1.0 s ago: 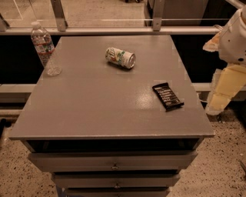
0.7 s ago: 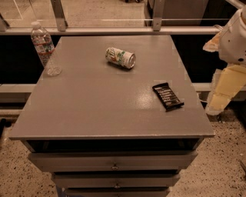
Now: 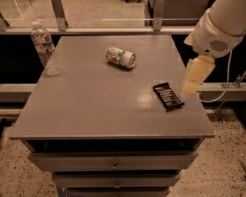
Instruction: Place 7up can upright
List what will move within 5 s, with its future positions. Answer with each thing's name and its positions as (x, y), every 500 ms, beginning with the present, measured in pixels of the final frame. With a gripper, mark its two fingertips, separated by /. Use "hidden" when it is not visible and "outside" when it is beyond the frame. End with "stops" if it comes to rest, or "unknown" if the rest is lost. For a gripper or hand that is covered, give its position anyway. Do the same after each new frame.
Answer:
white and green 7up can: (121, 58) (121, 58) (121, 58) (121, 58) (121, 58) (121, 58) (120, 59) (119, 61) (118, 63) (119, 59) (122, 54)
robot gripper with yellow fingers: (186, 96)/(185, 42) (163, 81)/(167, 36) (140, 66)/(149, 30) (119, 61)/(130, 30) (106, 65)/(119, 36) (99, 72)/(114, 44) (100, 75)/(113, 49) (102, 76)/(113, 54) (103, 74)/(112, 57) (106, 69)/(112, 55) (108, 63)/(114, 49)

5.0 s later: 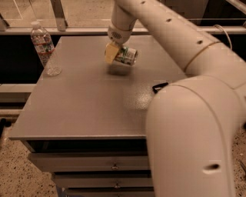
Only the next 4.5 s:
white and green 7up can: (122, 54) (135, 44) (148, 35) (154, 30) (146, 37) (139, 44) (135, 52) (133, 57) stops
robot gripper with yellow fingers: (108, 63)/(114, 49) (122, 50)/(128, 35) (135, 37)/(141, 21) (142, 30)/(148, 15) (136, 37)/(141, 23) (129, 43)/(135, 30) (125, 51)/(131, 37) (123, 57)/(128, 42) (122, 59)/(126, 42) (135, 71)/(138, 40)

